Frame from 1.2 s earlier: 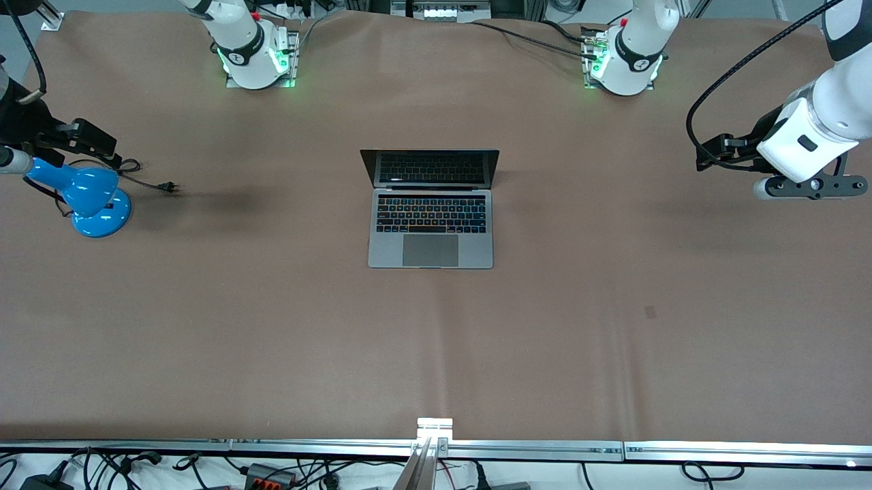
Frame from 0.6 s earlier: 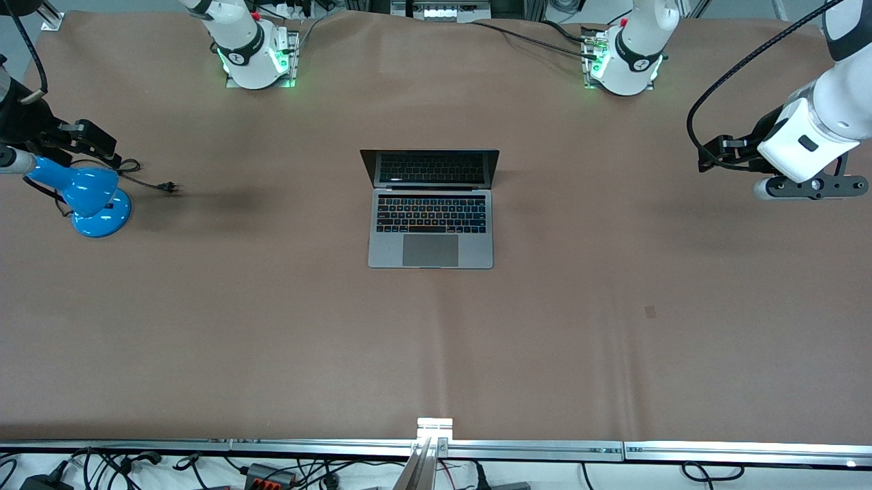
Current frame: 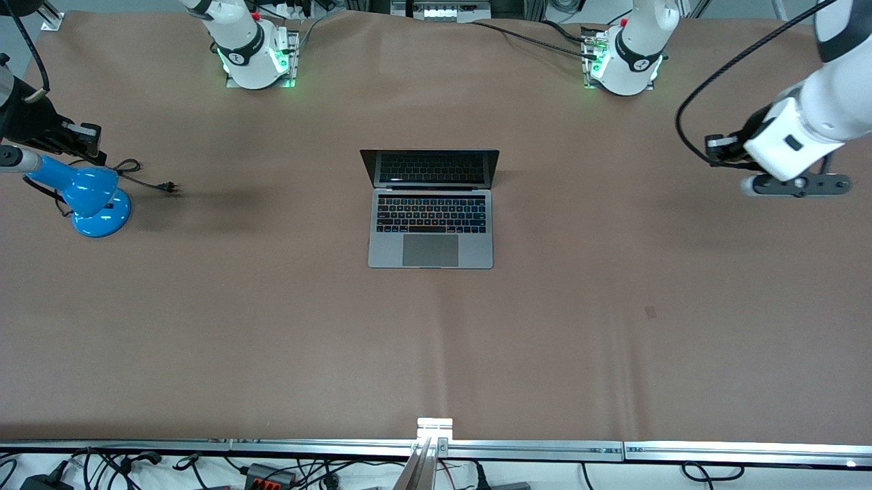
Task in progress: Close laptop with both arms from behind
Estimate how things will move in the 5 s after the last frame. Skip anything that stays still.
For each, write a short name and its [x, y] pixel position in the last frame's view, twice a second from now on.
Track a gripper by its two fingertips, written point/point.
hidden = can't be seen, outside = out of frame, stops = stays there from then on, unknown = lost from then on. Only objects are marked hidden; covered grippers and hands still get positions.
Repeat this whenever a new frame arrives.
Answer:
silver laptop: [431, 208] [431, 208] [431, 208] [431, 208] [431, 211] [431, 220] [431, 227] stops
robot's left gripper: [710, 161]/[711, 161] [609, 153]/[609, 153] [535, 122]/[535, 122] [493, 122]/[493, 122] [479, 151]/[480, 151] [477, 175]/[477, 175] [481, 200]/[481, 200] [482, 218]/[483, 218] [479, 233]/[480, 233] [476, 237]/[476, 237] [493, 240]/[493, 240]
robot's right gripper: [100, 159]/[100, 159] [153, 154]/[154, 154] [289, 135]/[289, 135] [352, 122]/[352, 122] [374, 134]/[374, 134] [377, 155]/[377, 155] [381, 185]/[381, 185] [382, 218]/[382, 218] [385, 234]/[385, 233] [384, 236]/[384, 236] [353, 247]/[354, 247]

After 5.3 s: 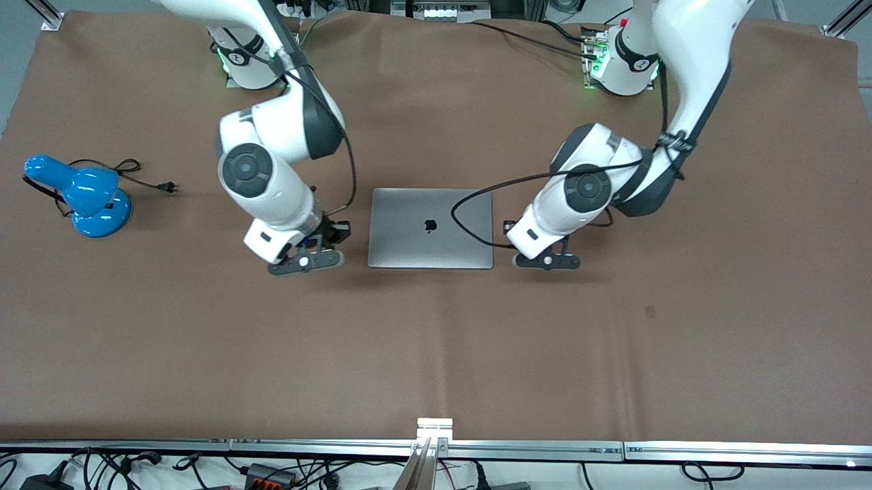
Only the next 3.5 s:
robot's left gripper: [521, 237]/[522, 237] [615, 202]/[616, 202] [712, 170]/[741, 170] [710, 159]/[764, 160] stops
robot's right gripper: [327, 246]/[328, 246] [245, 250]/[254, 249] [145, 243]/[190, 247] [55, 234]/[109, 236] [50, 222]/[103, 224] [57, 206]/[110, 208] [63, 185]/[116, 186] [64, 182]/[117, 183]

